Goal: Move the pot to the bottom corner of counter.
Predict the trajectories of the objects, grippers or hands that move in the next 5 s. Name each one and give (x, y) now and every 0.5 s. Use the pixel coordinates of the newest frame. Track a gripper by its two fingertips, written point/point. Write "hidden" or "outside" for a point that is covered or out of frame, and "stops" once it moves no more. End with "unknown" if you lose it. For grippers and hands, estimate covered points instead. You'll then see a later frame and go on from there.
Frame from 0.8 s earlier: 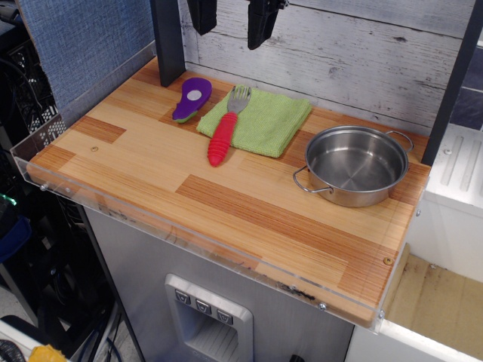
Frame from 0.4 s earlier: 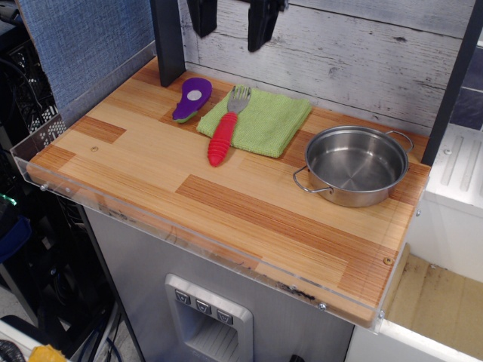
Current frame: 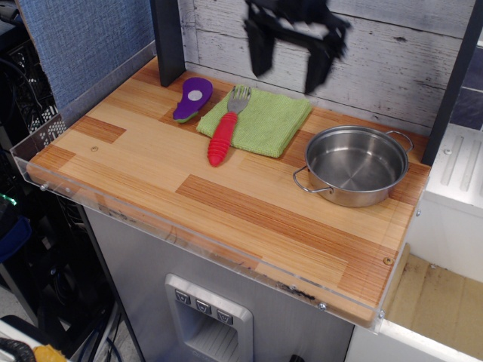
silver metal pot: (355, 165) (355, 165) (355, 165) (355, 165) (365, 165) (382, 136) (337, 78) (199, 82) (110, 101) (108, 124) (112, 127)
black robot gripper: (260, 75)/(309, 94) (283, 115)/(329, 133) (291, 141)/(335, 158) (301, 155)/(337, 168) (312, 159)/(331, 166) (324, 129)/(335, 133) (278, 80)/(288, 82) (146, 86)/(157, 88) (62, 106)/(73, 109) (62, 127)/(72, 130) (67, 132)/(79, 134)

